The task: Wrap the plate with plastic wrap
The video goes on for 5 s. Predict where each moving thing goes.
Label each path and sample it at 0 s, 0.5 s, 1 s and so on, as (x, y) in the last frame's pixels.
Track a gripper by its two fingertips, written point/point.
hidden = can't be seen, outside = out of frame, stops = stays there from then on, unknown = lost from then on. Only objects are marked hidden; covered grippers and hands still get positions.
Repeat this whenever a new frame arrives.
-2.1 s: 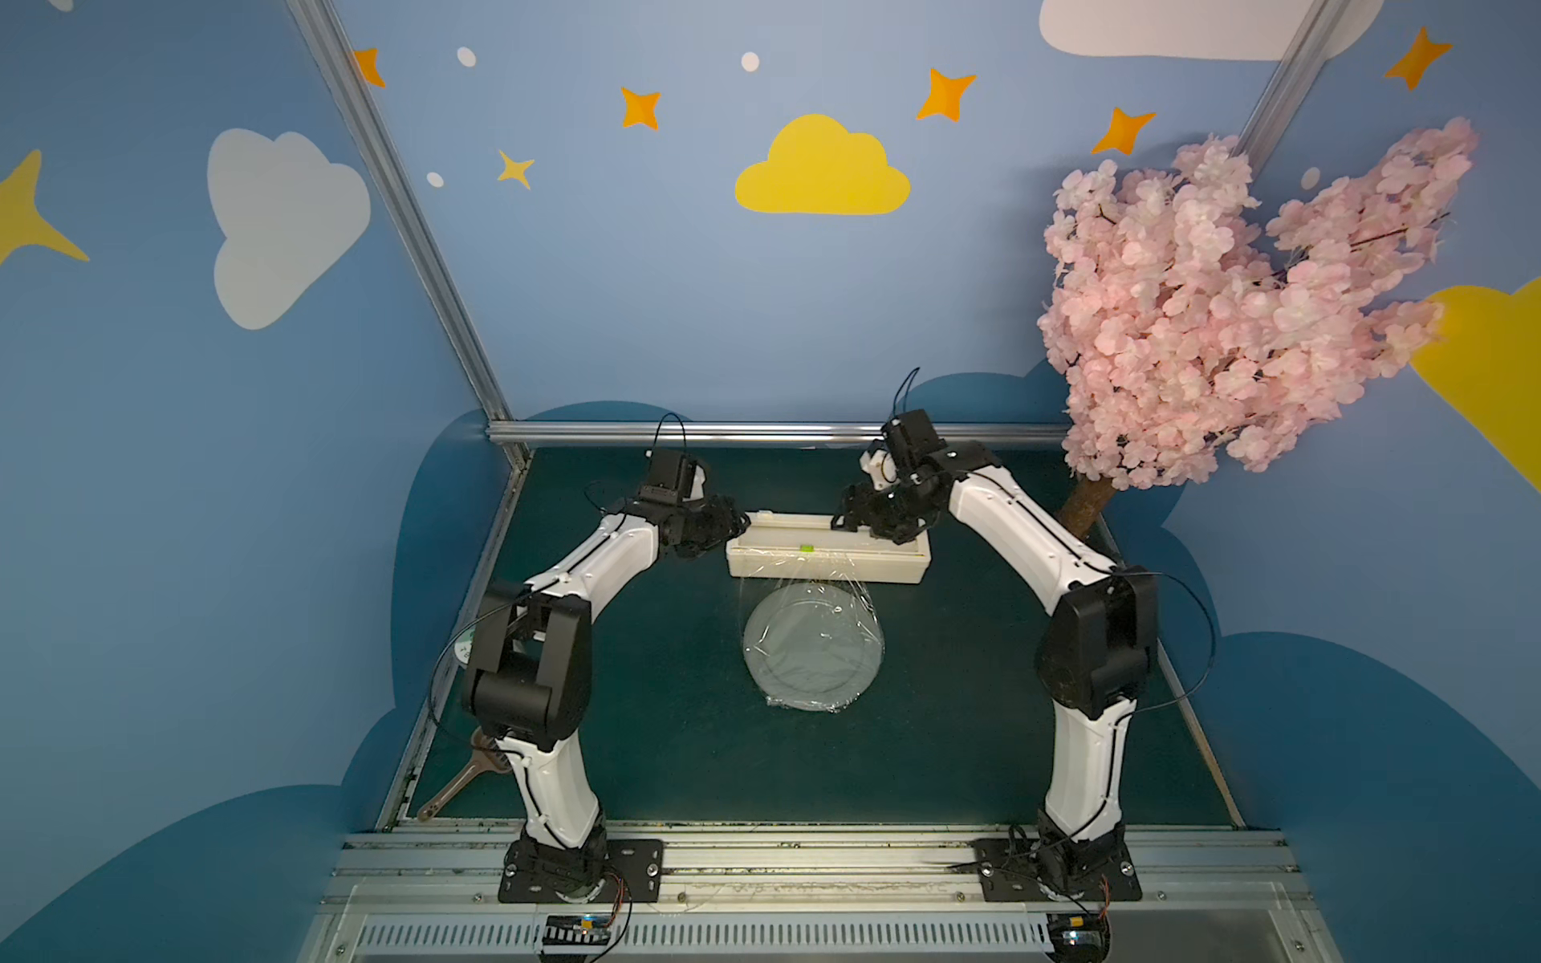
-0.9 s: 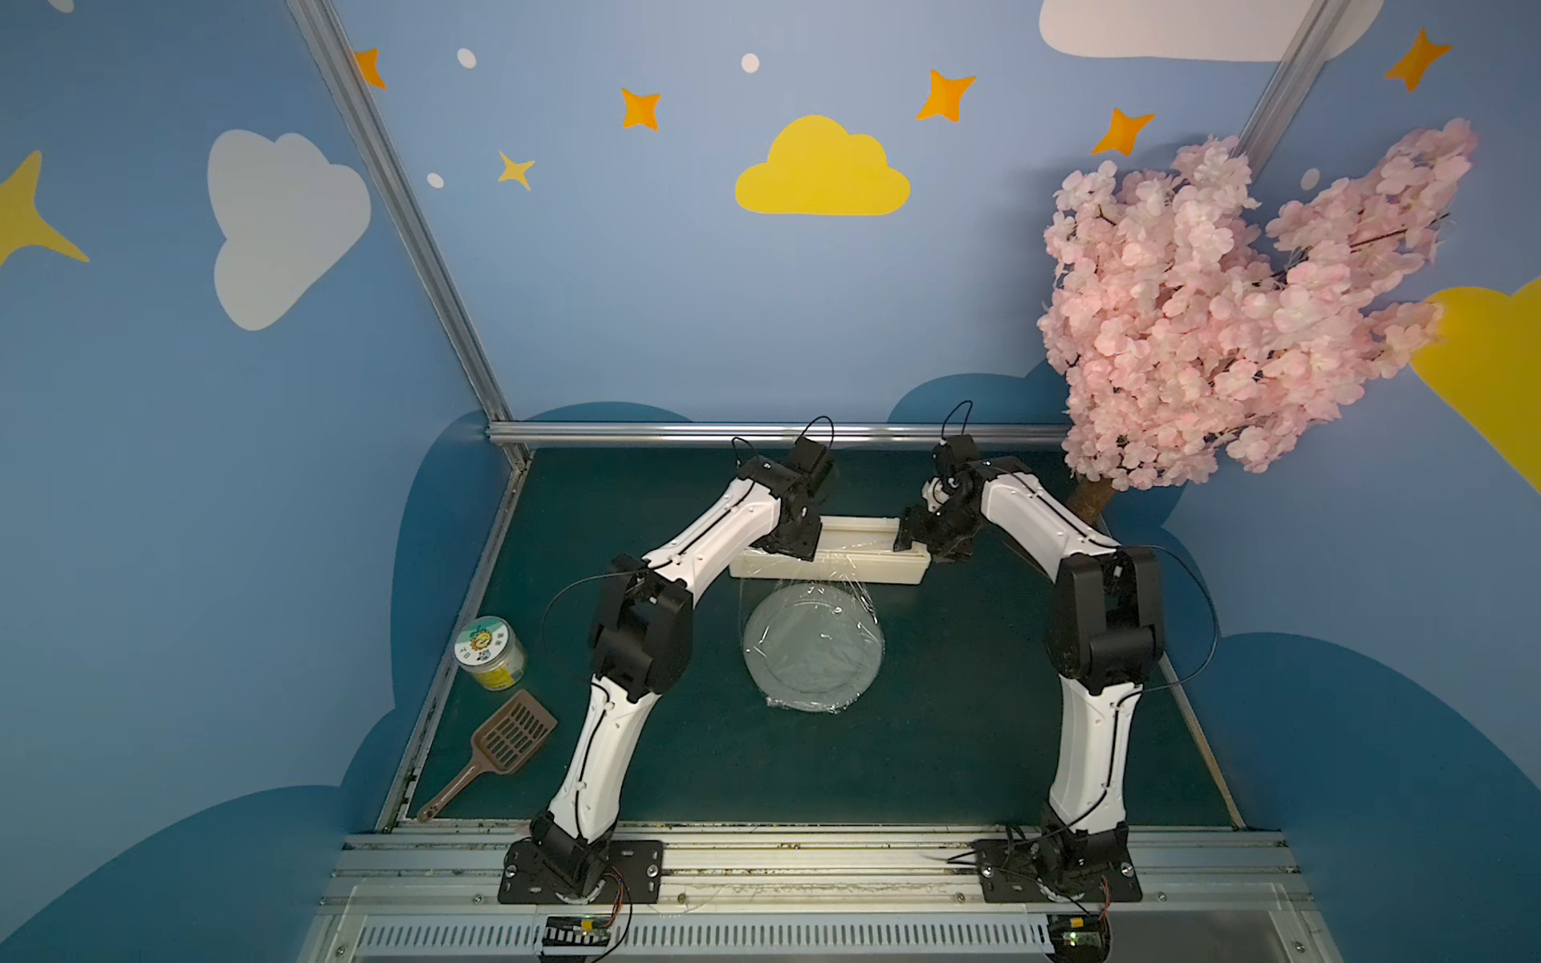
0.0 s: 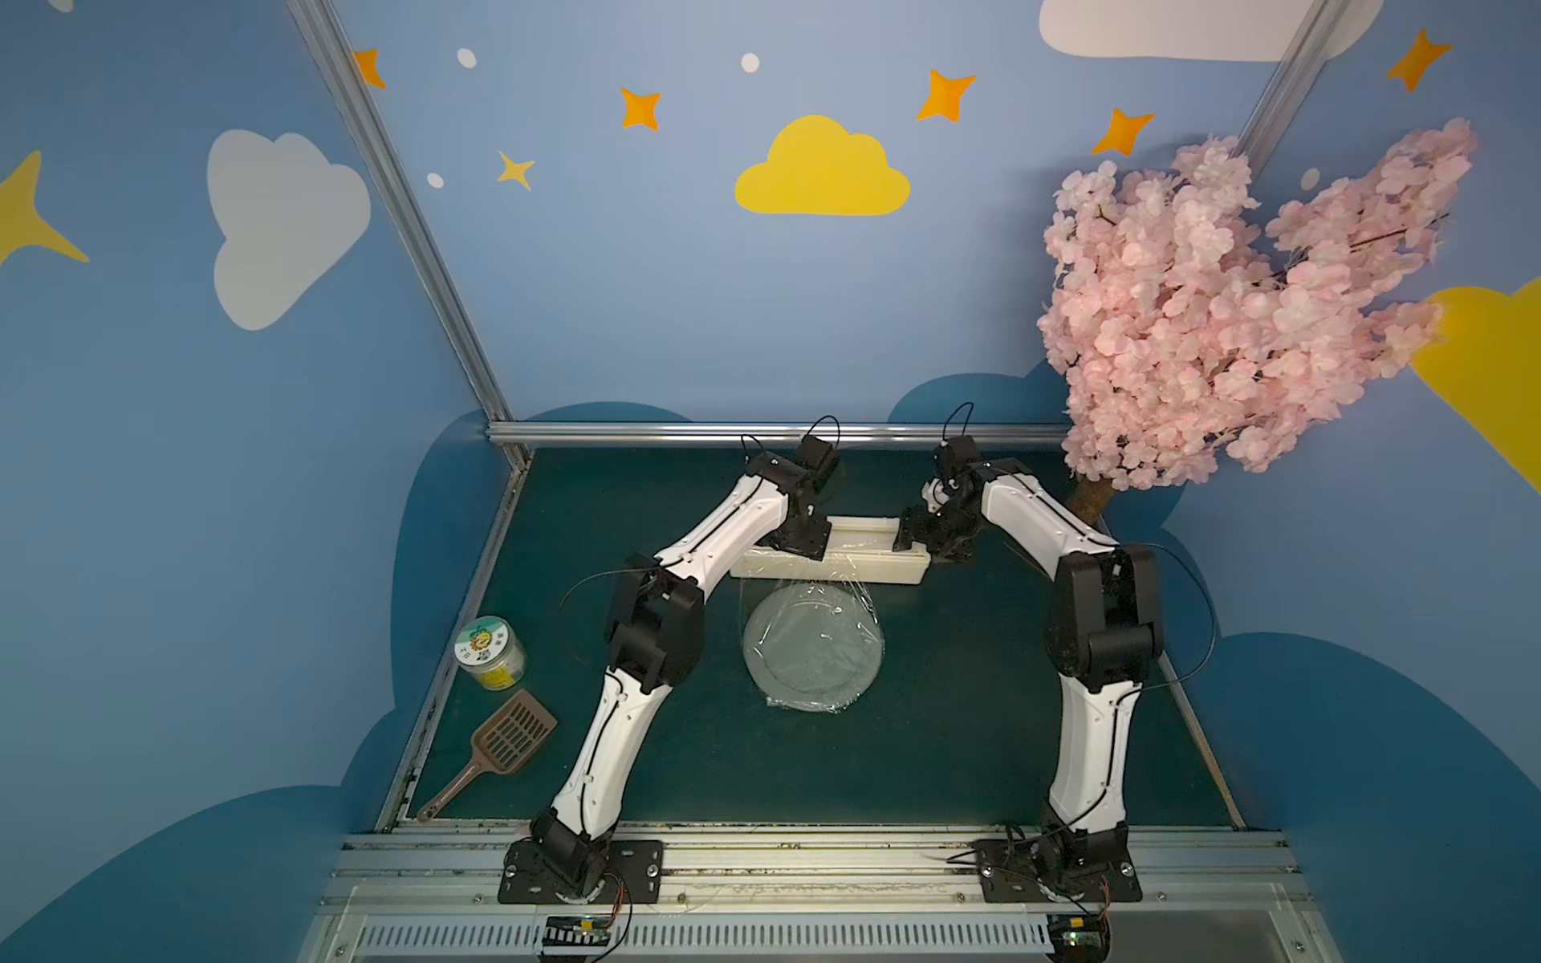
green slide cutter: (811, 551) (811, 551) (808, 551) (795, 551) (785, 549) (761, 548) (738, 547) (731, 547) stops
robot's left gripper: (772, 538)/(811, 549) (770, 536)/(808, 546) (766, 538)/(801, 548) (758, 540)/(793, 547) (751, 540)/(787, 547) (739, 540)/(775, 545) (708, 540)/(742, 544) (706, 543)/(728, 543) (683, 543)/(715, 541) (686, 553)/(720, 547) (711, 532)/(741, 523)
robot's right gripper: (895, 548)/(930, 557) (895, 548)/(930, 557) (898, 548)/(933, 558) (898, 548)/(934, 558) (899, 549)/(934, 557) (895, 550)/(931, 558) (893, 548)/(930, 555) (893, 547)/(929, 555) (896, 548)/(933, 554) (859, 568)/(894, 577) (847, 521)/(877, 533)

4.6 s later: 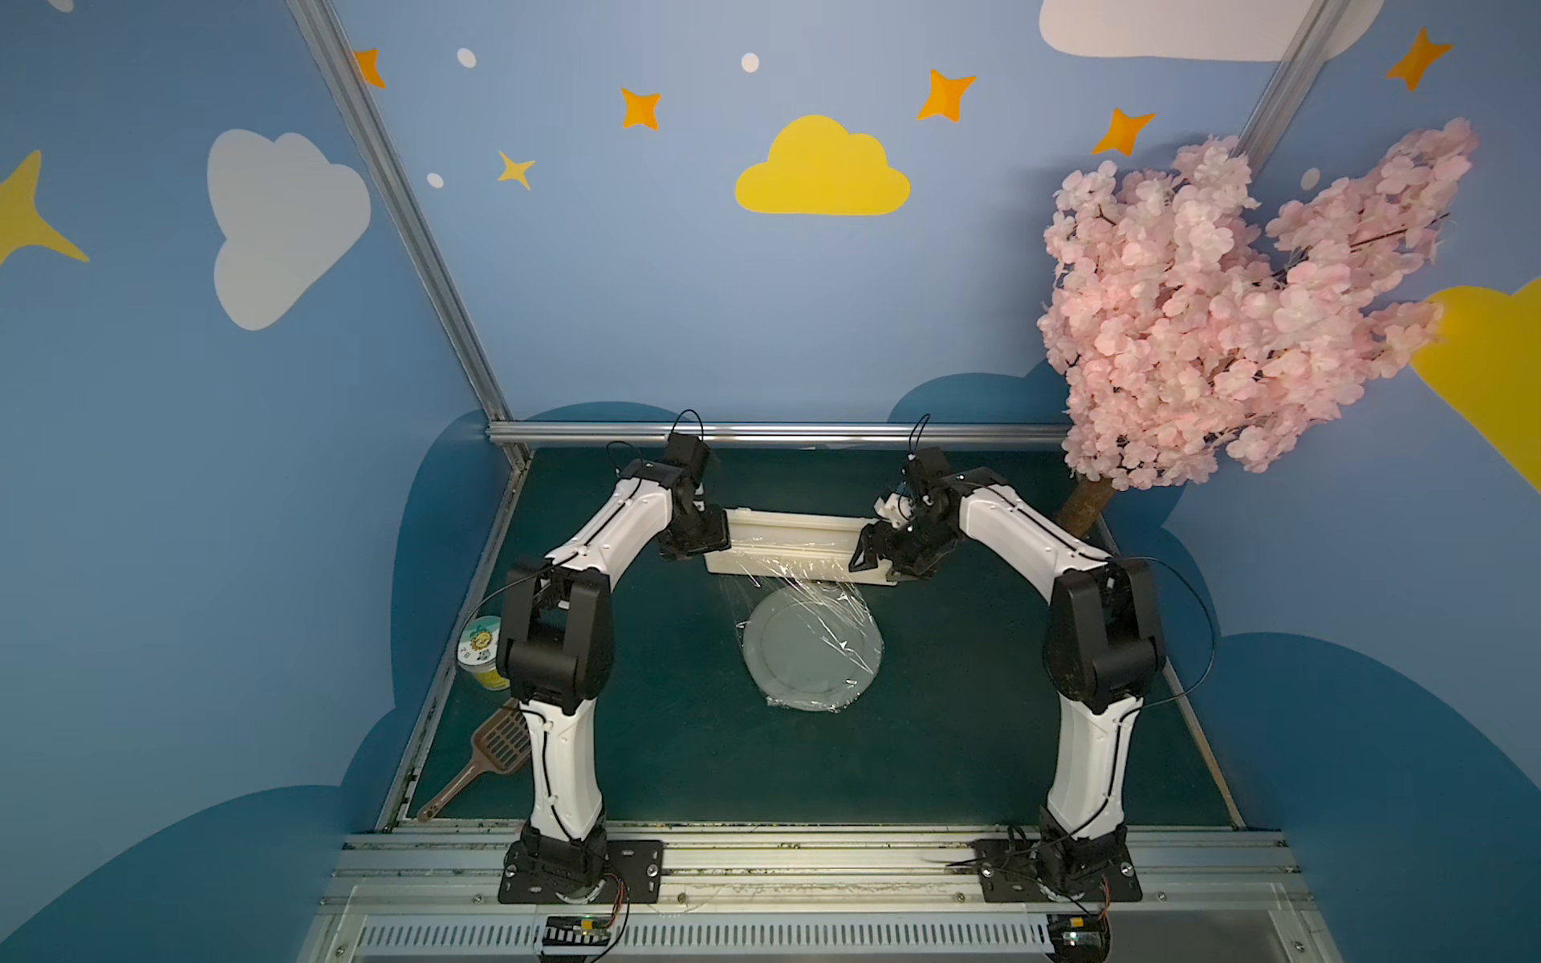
white plastic wrap dispenser: (804, 547) (799, 538) (793, 529) (797, 519) (804, 506) stops
green slide cutter: (715, 544) (721, 542) (726, 540) (724, 525) (717, 501) stops
robot's left gripper: (691, 551)/(724, 544) (711, 529)/(740, 519) (704, 553)/(733, 541) (719, 543)/(743, 531) (712, 558)/(733, 546) (729, 582)/(746, 570) (746, 579)/(751, 576) (741, 569)/(744, 568) (714, 587)/(729, 582) (727, 611)/(749, 599) (746, 632)/(764, 620)
robot's right gripper: (853, 567)/(887, 576) (849, 518)/(878, 529) (836, 562)/(866, 564) (838, 568)/(869, 569) (838, 568)/(866, 568) (829, 577)/(846, 578) (847, 575)/(847, 575) (859, 572)/(859, 572) (866, 578)/(885, 579) (873, 630)/(898, 640) (848, 653)/(864, 663)

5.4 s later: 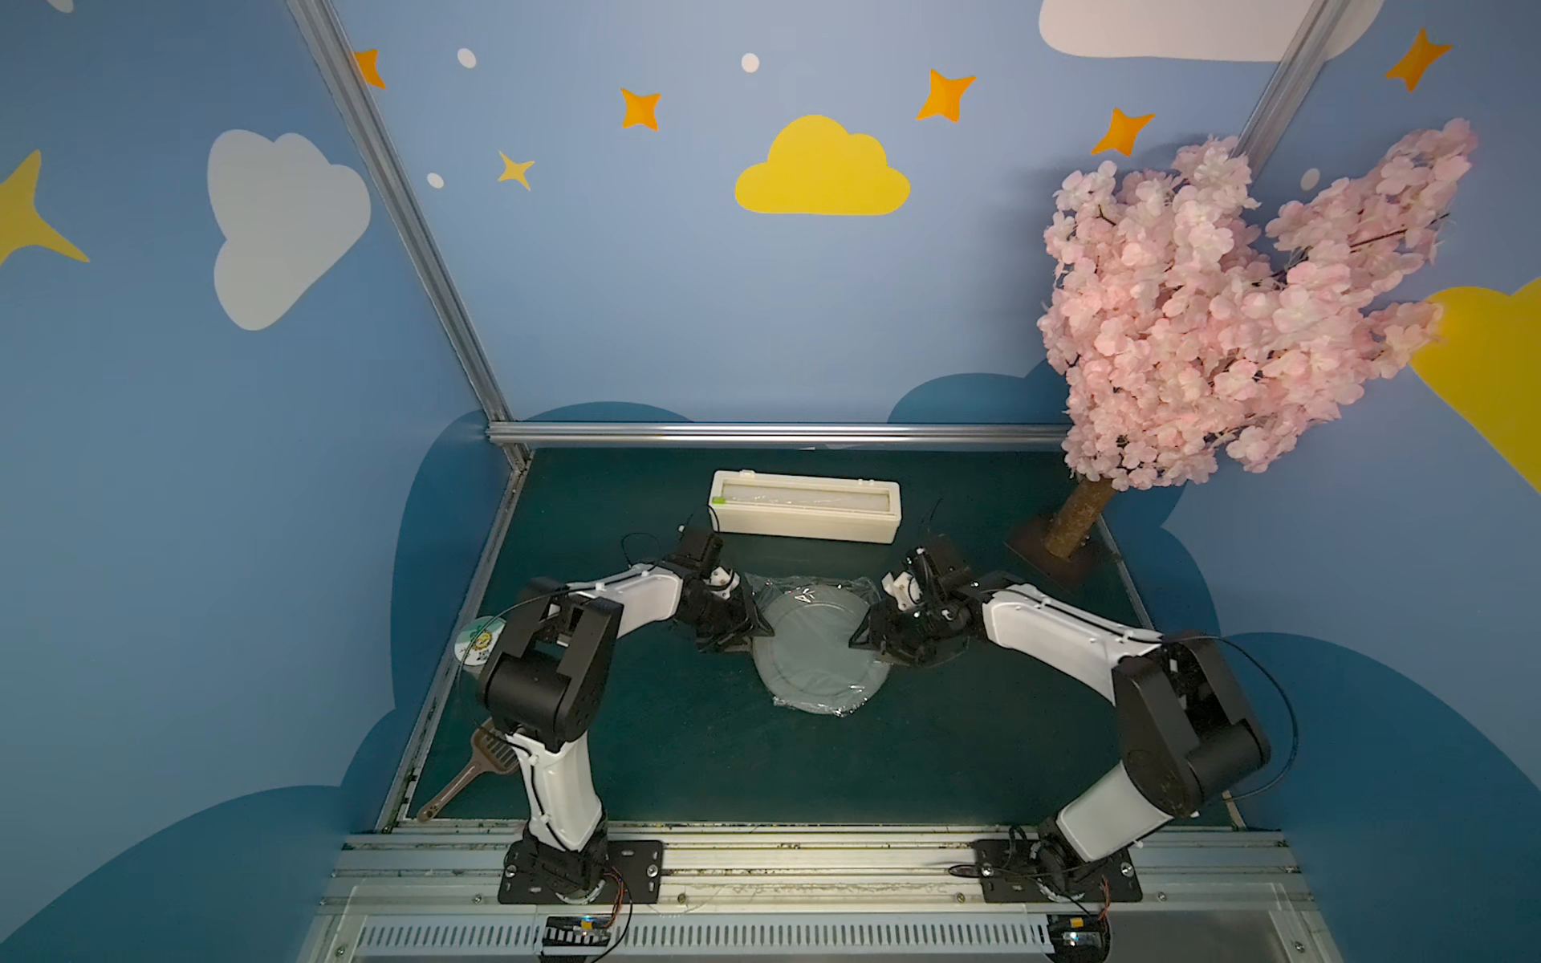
round grey plate: (821, 645) (821, 645) (816, 631) (823, 617) (834, 611) (837, 595) (832, 587) (831, 580) (827, 582) (823, 592) (815, 590)
clear plastic wrap sheet: (816, 640) (816, 640) (814, 626) (820, 614) (829, 607) (833, 593) (830, 584) (828, 578) (827, 582) (823, 590) (815, 587)
robot's left gripper: (753, 644)/(772, 633) (753, 645)/(771, 634) (763, 645)/(781, 632) (770, 646)/(789, 632) (734, 576)/(752, 561) (746, 576)/(759, 560) (752, 568)/(754, 566) (780, 574)/(780, 574) (716, 595)/(733, 574) (744, 566)/(759, 551) (783, 573)/(791, 564)
robot's right gripper: (852, 642)/(877, 654) (857, 663)/(883, 677) (843, 639)/(861, 655) (847, 620)/(850, 623) (875, 625)/(878, 627) (872, 599)/(874, 602) (868, 592)/(869, 594) (866, 587)/(867, 590) (866, 590)/(867, 592) (860, 596)/(861, 598) (851, 592)/(852, 595)

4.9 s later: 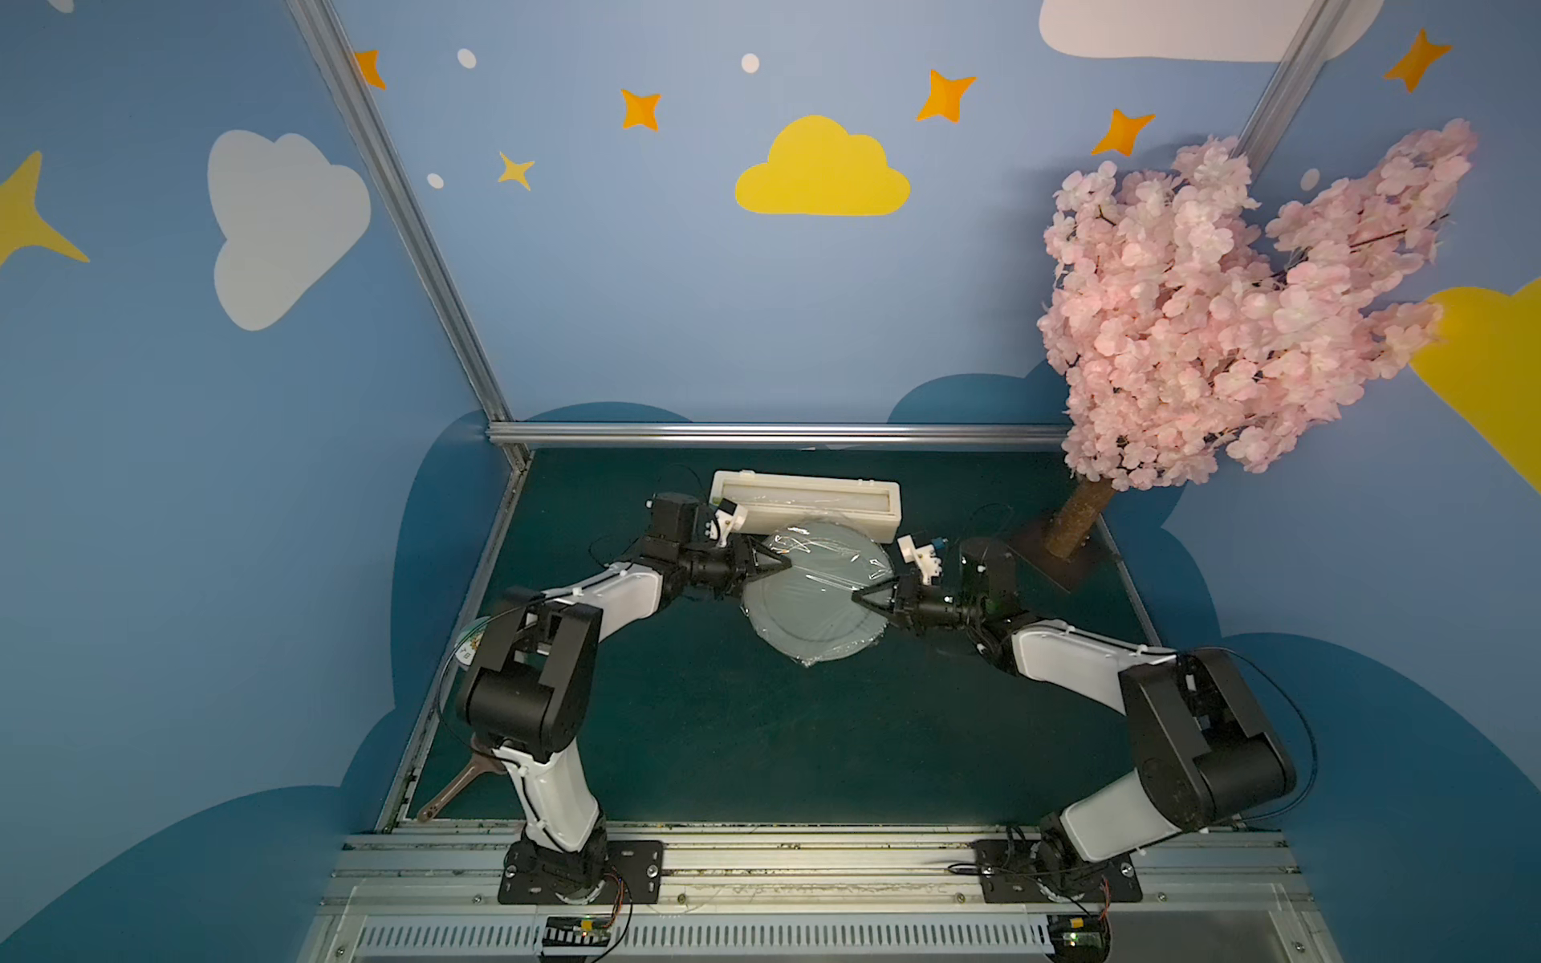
round grey plate: (816, 592) (811, 583) (804, 595) (812, 602) (819, 609) (817, 607) (824, 611) (824, 609) (820, 607) (816, 620) (811, 633)
clear plastic wrap sheet: (816, 590) (811, 580) (804, 592) (812, 600) (819, 607) (817, 607) (824, 611) (824, 609) (820, 607) (816, 620) (811, 633)
robot's left gripper: (780, 573)/(789, 562) (781, 566)/(783, 564) (772, 573)/(774, 571) (781, 573)/(783, 572) (787, 576)/(789, 575) (786, 577)/(788, 577) (797, 579)/(799, 578) (796, 577)/(798, 577) (791, 570)/(793, 570) (779, 565)/(791, 561) (721, 586)/(759, 568)
robot's right gripper: (855, 594)/(856, 597) (849, 589)/(850, 592) (872, 578)/(891, 589) (852, 512)/(871, 513) (831, 534)/(845, 535) (828, 548)/(838, 552) (828, 507)/(842, 509) (830, 549)/(838, 555) (834, 547)/(836, 551) (834, 558)/(835, 558) (836, 585)/(837, 586)

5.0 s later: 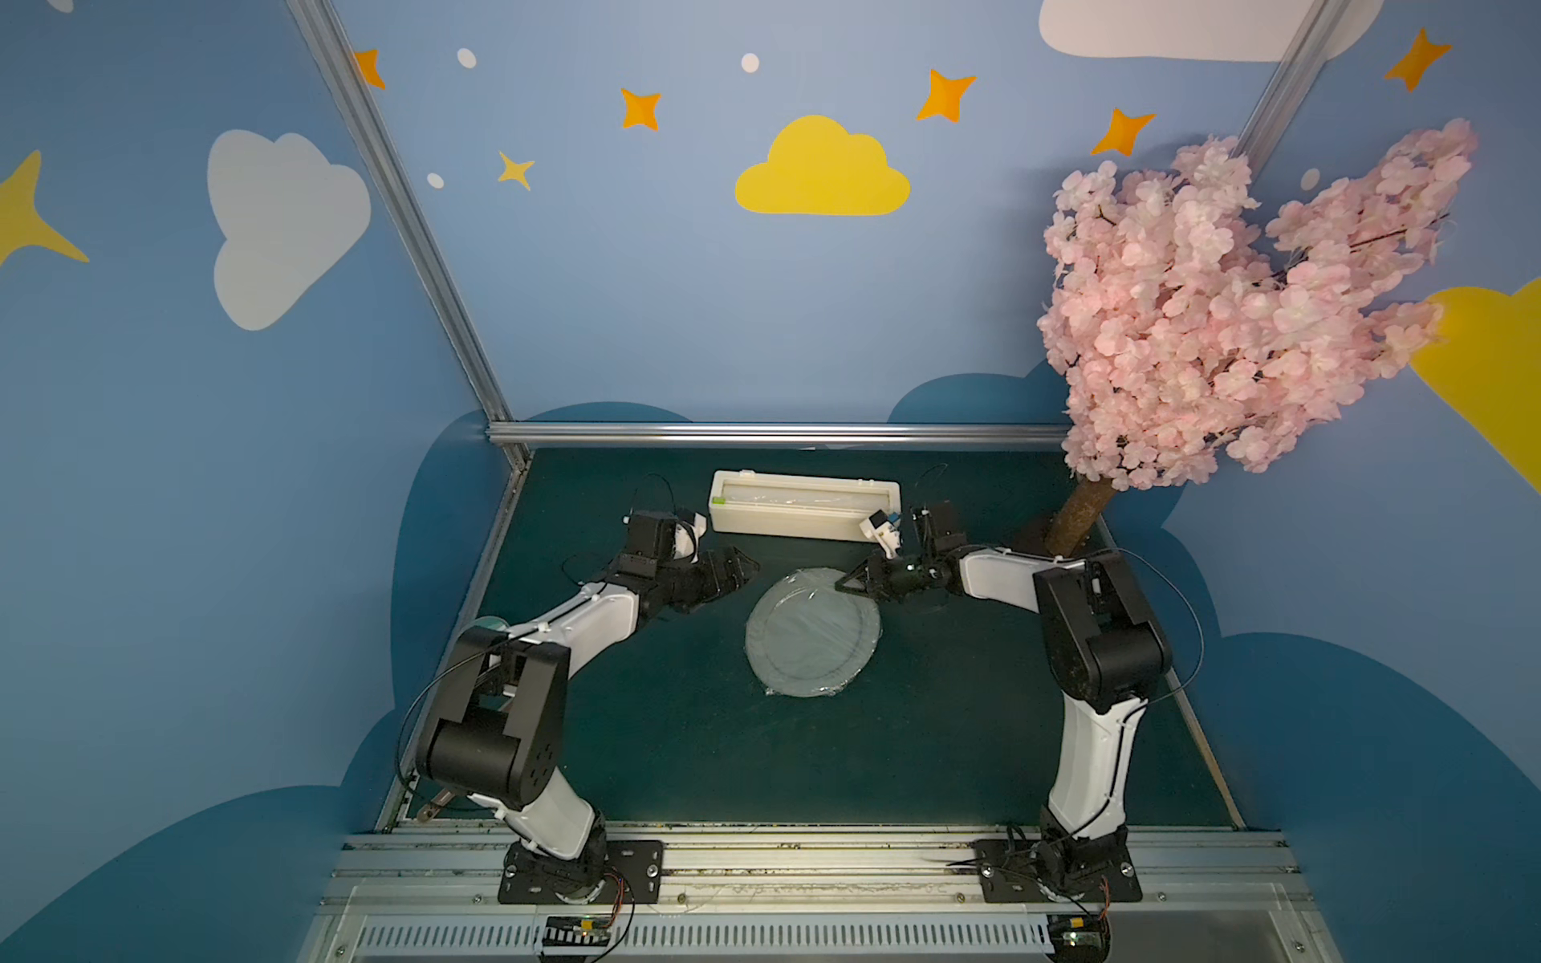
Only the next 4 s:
robot's left gripper: (721, 586)/(759, 568) (707, 596)/(748, 581) (701, 579)/(745, 570) (710, 586)/(754, 578) (704, 581)/(750, 577) (661, 561)/(716, 570) (593, 596)/(652, 597) (584, 578)/(642, 574) (587, 581)/(645, 578)
robot's right gripper: (836, 585)/(837, 586) (837, 586)/(850, 593) (876, 557)/(913, 566) (916, 563)/(966, 564) (976, 598)/(1033, 597) stops

